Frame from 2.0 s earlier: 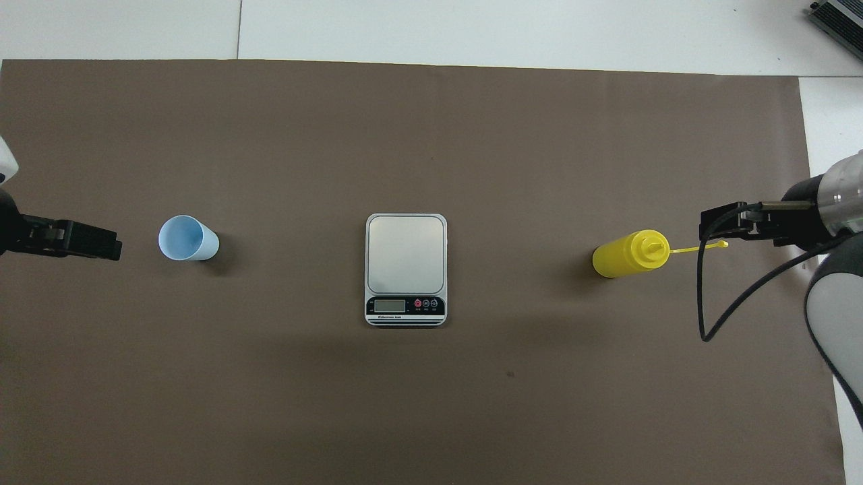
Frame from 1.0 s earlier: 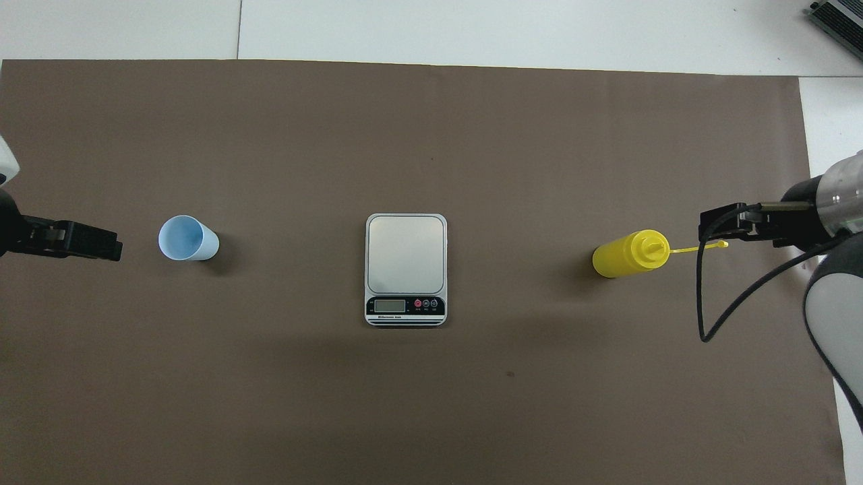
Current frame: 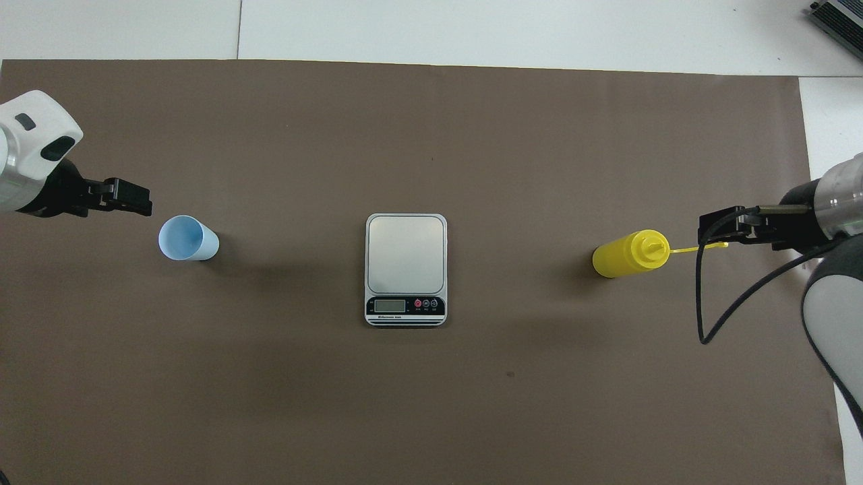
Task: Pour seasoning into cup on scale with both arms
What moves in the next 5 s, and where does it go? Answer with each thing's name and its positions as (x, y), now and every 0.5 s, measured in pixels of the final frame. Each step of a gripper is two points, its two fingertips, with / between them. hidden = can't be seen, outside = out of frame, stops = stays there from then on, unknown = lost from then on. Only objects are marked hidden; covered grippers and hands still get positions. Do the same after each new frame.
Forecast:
light blue cup: (189, 238) (189, 238) (189, 238) (189, 239) (188, 240) (189, 230) (232, 228) (307, 235) (375, 238) (396, 234) (397, 235)
robot's left gripper: (147, 210)/(88, 211) (161, 225)/(107, 231) (180, 235)/(130, 244) (189, 240)/(149, 246) (171, 240)/(169, 240) (163, 225)/(161, 225) (238, 232)/(236, 232) (337, 244)/(335, 244) (375, 241)/(373, 242) (378, 237)/(376, 238) (384, 241)/(382, 242)

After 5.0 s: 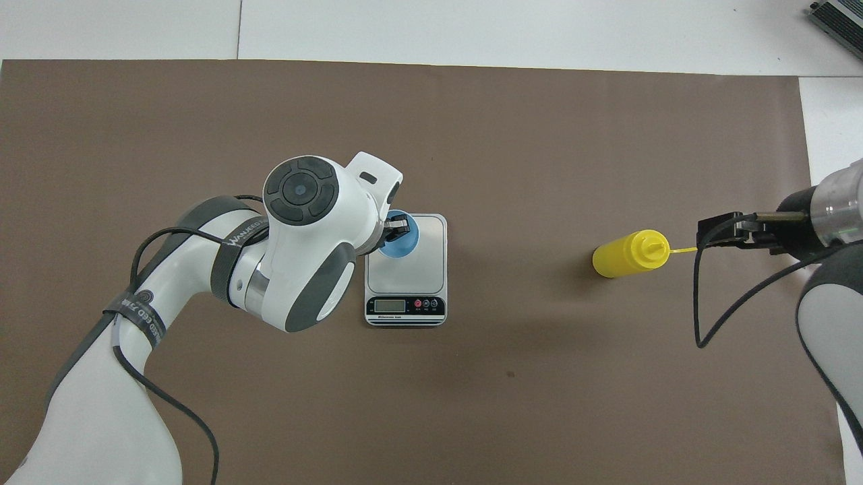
robot's left gripper: (383, 241)/(381, 242) (385, 241)/(381, 242) (386, 223)/(343, 233) (300, 219)/(239, 224) (210, 231)/(142, 230) (165, 234)/(95, 232) (119, 232)/(44, 229) (111, 240)/(34, 238) (118, 242)/(41, 241) (115, 243)/(38, 240) (112, 243)/(33, 240)
robot's right gripper: (772, 245)/(704, 239) (772, 245)/(704, 239) (772, 245)/(704, 239) (769, 250)/(703, 250) (775, 246)/(719, 261) (751, 245)/(713, 271) (717, 239)/(690, 275) (686, 236)/(663, 275) (659, 238)/(639, 279) (637, 236)/(618, 277) (626, 235)/(611, 267)

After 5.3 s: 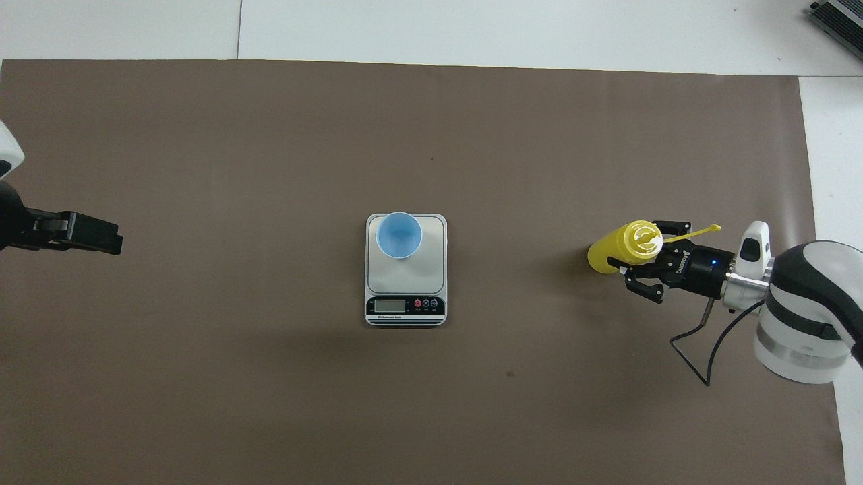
yellow squeeze bottle: (624, 248) (624, 243) (566, 206) (518, 188) (491, 191) (488, 196) stops
robot's right gripper: (620, 232)/(607, 258) (604, 207)/(590, 233) (567, 185)/(549, 211) (533, 173)/(515, 200) (514, 180)/(498, 208) (496, 178)/(489, 208) (479, 182)/(478, 212) (480, 185)/(483, 214) (478, 184)/(483, 212) stops

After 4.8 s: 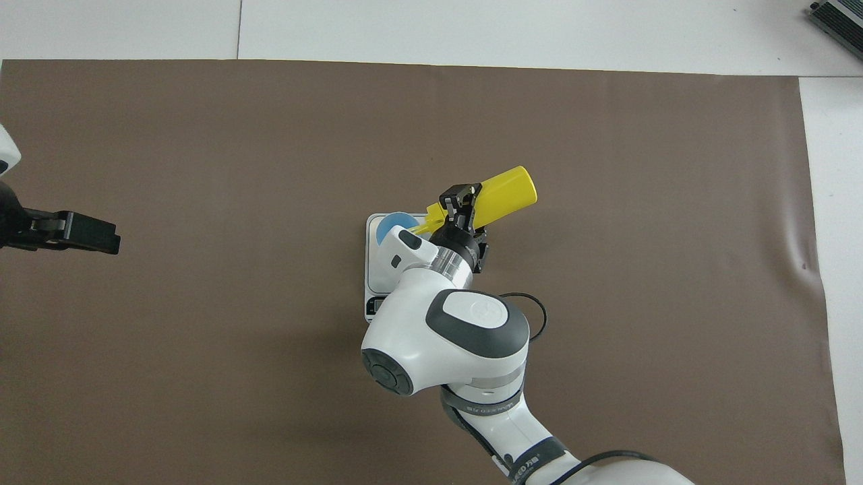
yellow squeeze bottle: (485, 202) (488, 201) (493, 196) (510, 207) (528, 218) (535, 222) (599, 233) (605, 240) (597, 253) stops
robot's right gripper: (481, 182)/(489, 209) (482, 182)/(490, 209) (495, 179)/(496, 208) (513, 197)/(508, 228) (533, 207)/(525, 240) (566, 206)/(560, 237) (598, 221)/(592, 252) (591, 228)/(585, 258) (589, 238)/(583, 267) (596, 232)/(587, 277) (624, 236)/(615, 283)

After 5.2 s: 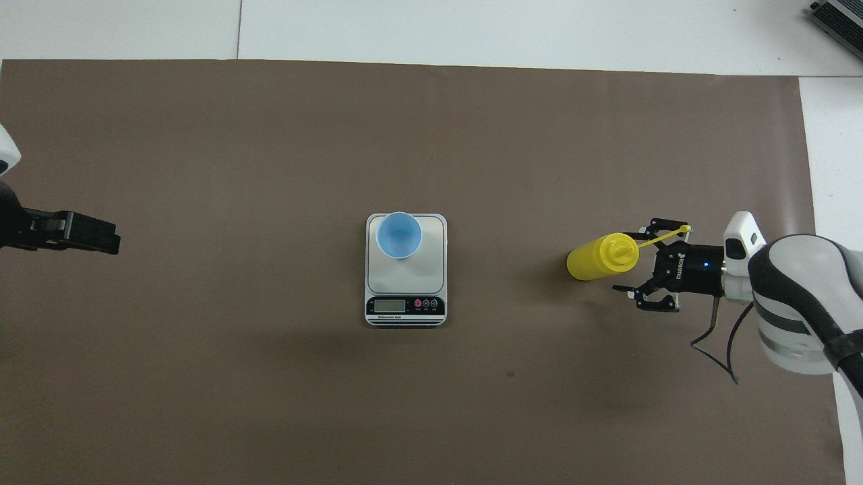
robot's right gripper: (638, 240)/(630, 288) (687, 237)/(677, 286) (728, 236)/(714, 287) (756, 239)/(733, 287) (773, 237)/(732, 271) (775, 237)/(718, 246) (793, 224)/(727, 219) (809, 215)/(739, 203) (783, 223)/(713, 210) (774, 226)/(704, 213) (768, 227)/(697, 217)

